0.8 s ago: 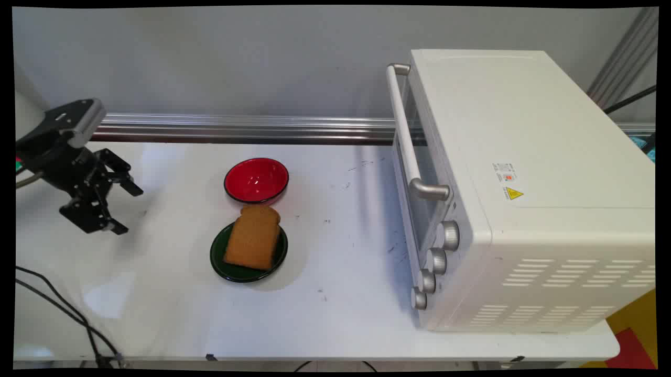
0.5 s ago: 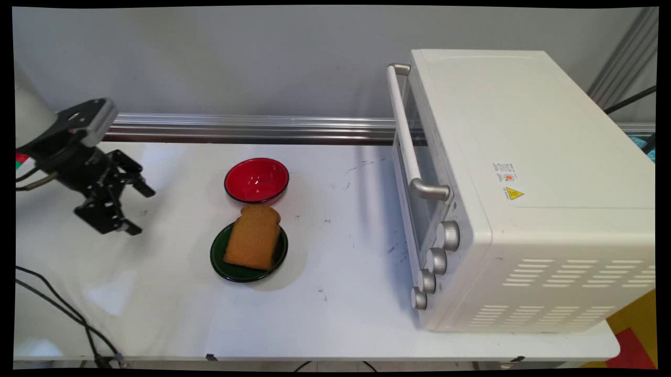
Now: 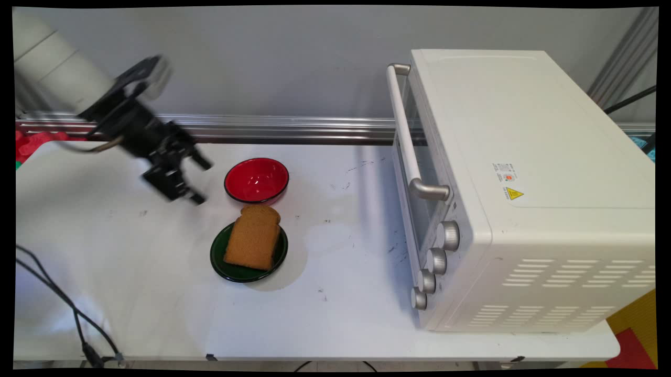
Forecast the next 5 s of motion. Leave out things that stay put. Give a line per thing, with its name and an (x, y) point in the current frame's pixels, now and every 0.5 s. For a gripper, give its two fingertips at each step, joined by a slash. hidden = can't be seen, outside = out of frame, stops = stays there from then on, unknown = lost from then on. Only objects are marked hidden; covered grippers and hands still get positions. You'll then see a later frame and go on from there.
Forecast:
glass oven door with white handle: (418, 171) (418, 171) (418, 171) (418, 171) (418, 171) (418, 171) (418, 171) (418, 171) (416, 171) (400, 172) (380, 177)
black robot gripper: (203, 200)/(211, 167) (292, 164)/(296, 133) (333, 137)/(335, 110) (371, 111)/(371, 87) (401, 95)/(399, 73) (409, 99)/(403, 82) (412, 104)/(402, 92) (415, 115)/(399, 106) (412, 121)/(394, 115) (385, 129)/(367, 124) (353, 140)/(333, 136)

